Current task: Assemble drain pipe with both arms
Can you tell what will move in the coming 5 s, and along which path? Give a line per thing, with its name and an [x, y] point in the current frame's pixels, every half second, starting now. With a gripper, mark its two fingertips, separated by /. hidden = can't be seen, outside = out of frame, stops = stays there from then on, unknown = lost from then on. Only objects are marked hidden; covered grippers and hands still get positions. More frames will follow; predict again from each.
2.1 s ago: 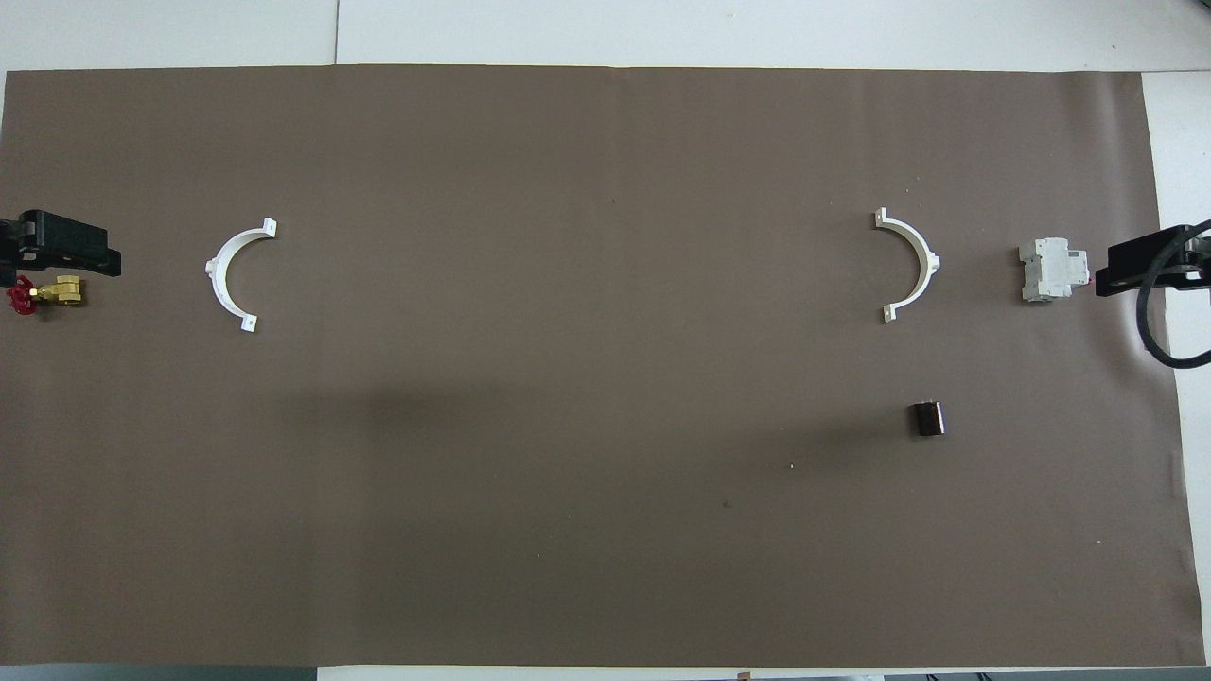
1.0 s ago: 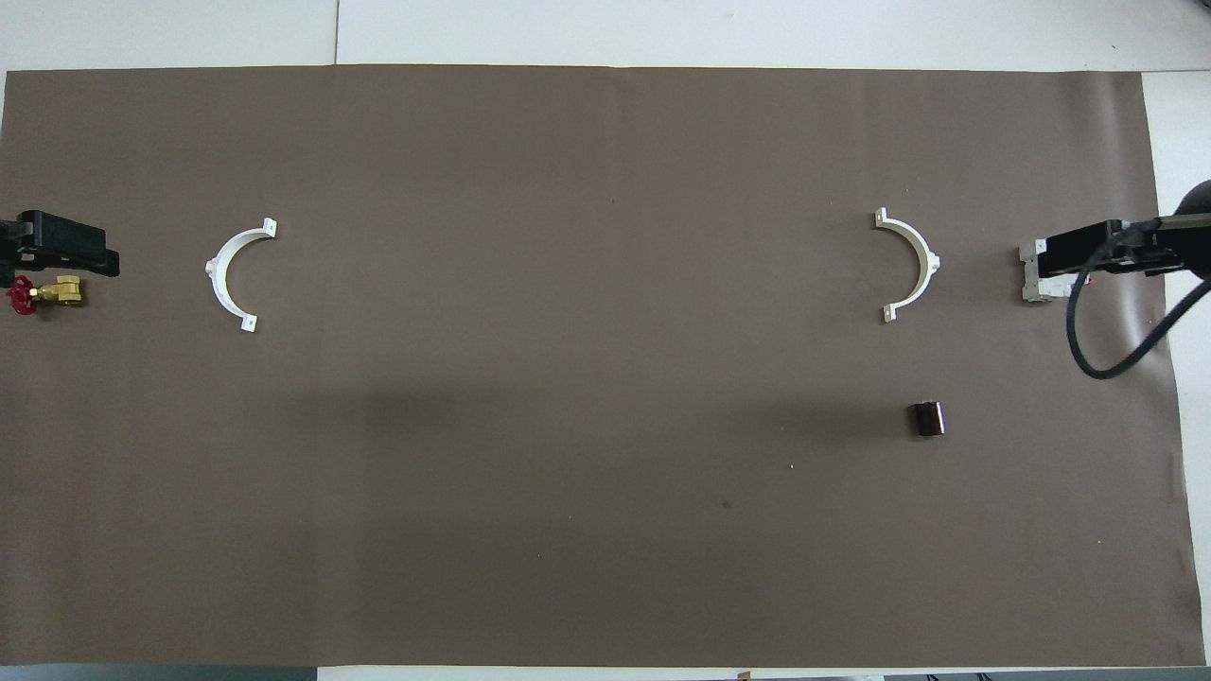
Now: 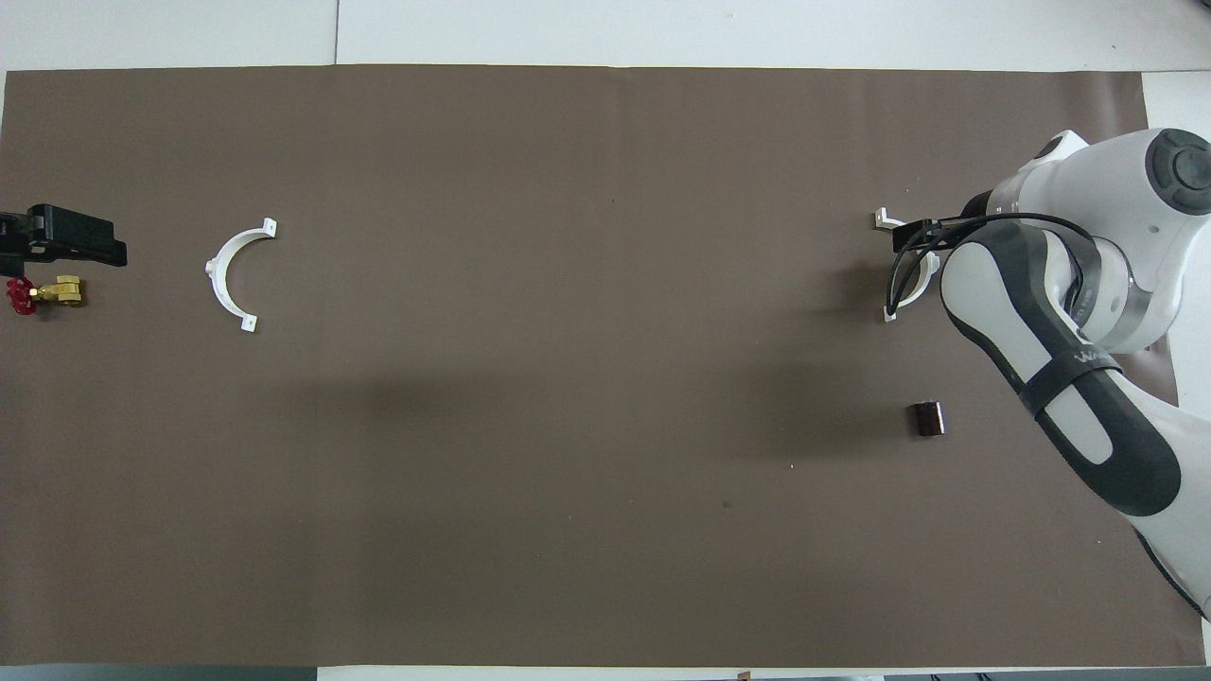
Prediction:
white half-ring pipe clamp: [240, 274] [240, 274] [240, 274] [240, 274] [240, 274] [239, 272] [231, 262] [220, 256] [285, 250] [344, 249] [375, 253]
white half-ring pipe clamp: [908, 265] [908, 265] [908, 265] [906, 266] [895, 261] [854, 244] [730, 247] [589, 290] stops
robot's left gripper: [124, 246]/[30, 257] [179, 249]/[98, 256] [199, 258]/[126, 262] [233, 263]/[170, 262] [236, 266]/[175, 259] [227, 263]/[197, 259] [211, 254]/[197, 252] [193, 249]/[178, 247] [268, 245]/[252, 245] [333, 249]/[317, 249] [347, 252]/[331, 252]
robot's right gripper: [963, 244]/[902, 248] [947, 248]/[895, 252] [946, 254]/[900, 258] [940, 261]/[900, 266] [925, 260]/[912, 262] [890, 235]/[875, 237] [762, 246]/[746, 246] [612, 293]/[597, 293] [620, 290]/[606, 290] [614, 294]/[600, 294] [628, 285]/[588, 288]

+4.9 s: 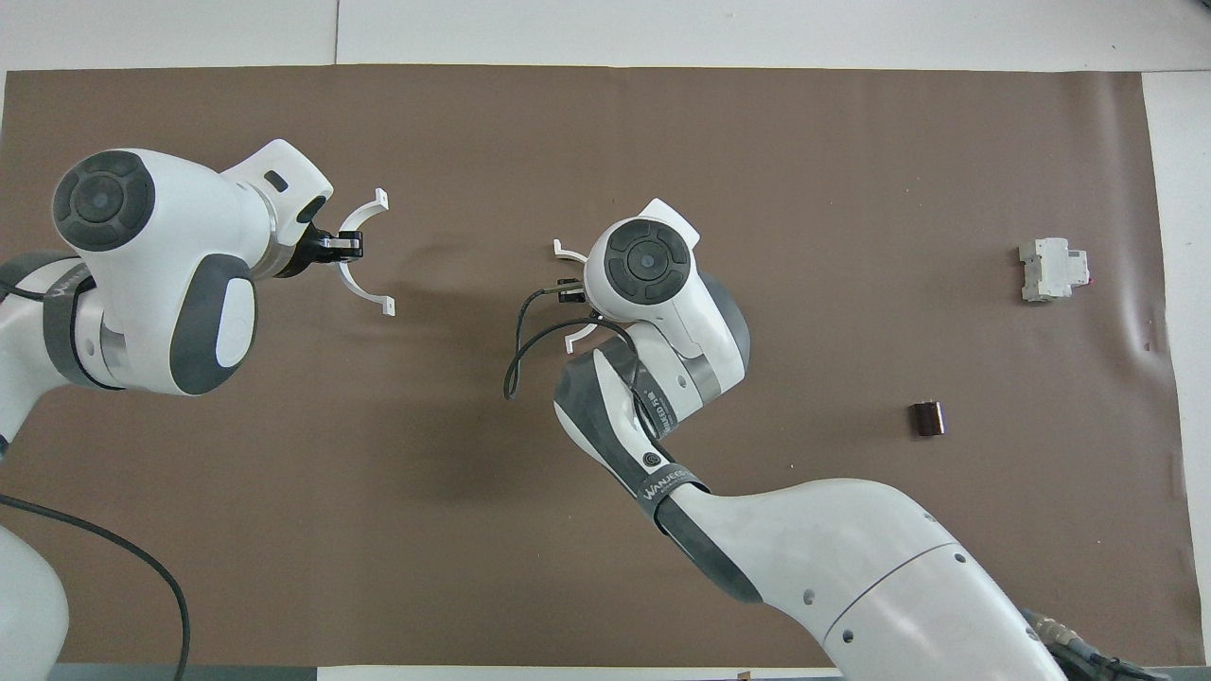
white half-ring pipe clamp: [363, 252] [411, 259] [471, 271] [516, 283] [528, 292] [532, 299] stops
robot's left gripper: [343, 251]/[327, 251] [370, 254]/[354, 255] [445, 268]/[429, 269] [496, 279]/[482, 279] [505, 288]/[491, 288] [514, 295]/[499, 295] [515, 295]/[500, 295] [515, 295]/[500, 295] [517, 296]/[502, 296] [518, 297]/[504, 298] [534, 296]/[488, 298]
robot's right gripper: [621, 290]/[594, 291] [693, 245]/[636, 251] [881, 229]/[812, 232] [1103, 269]/[1006, 267] [1138, 316]/[1038, 316] [1135, 323]/[1038, 322] [1136, 323]/[1039, 322] [1140, 318]/[1042, 316] stops

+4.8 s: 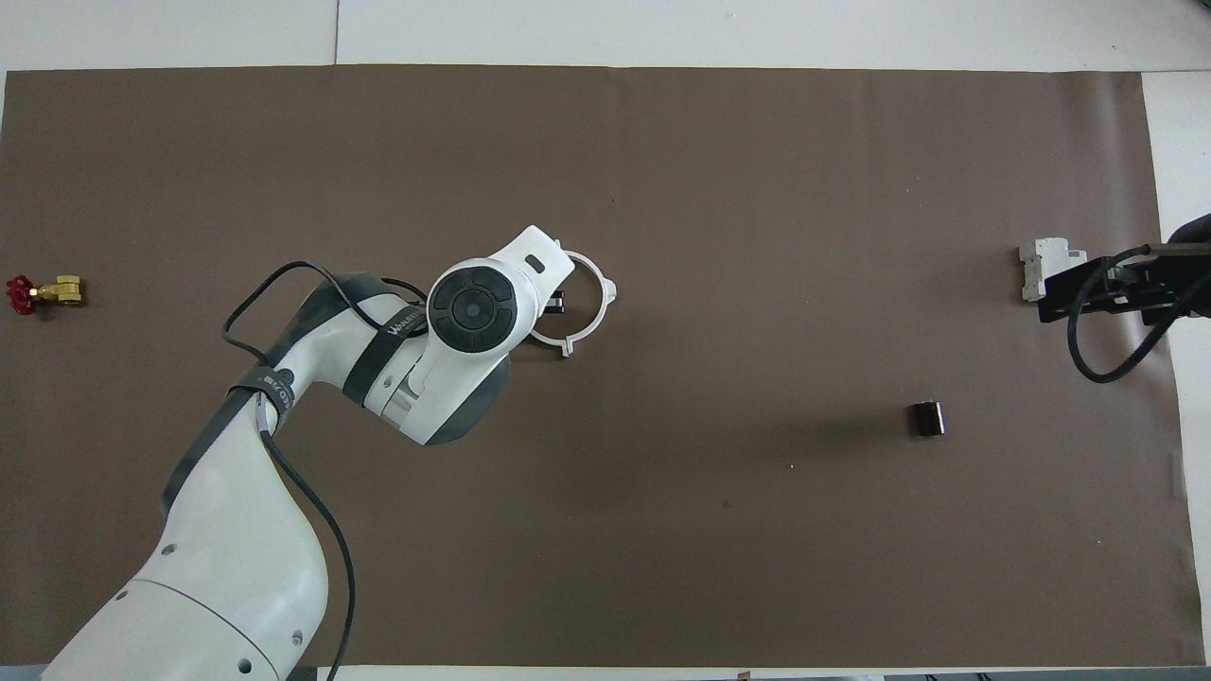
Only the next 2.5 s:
robot's left gripper: [523, 298]/[499, 299] [516, 273]/[448, 279] [398, 242]/[325, 256] [251, 253]/[170, 263] [105, 244]/[10, 259] [67, 257]/outside
robot's right gripper: [1145, 313]/[1047, 311] [1148, 301]/[1050, 299] [1197, 294]/[1091, 291] stops

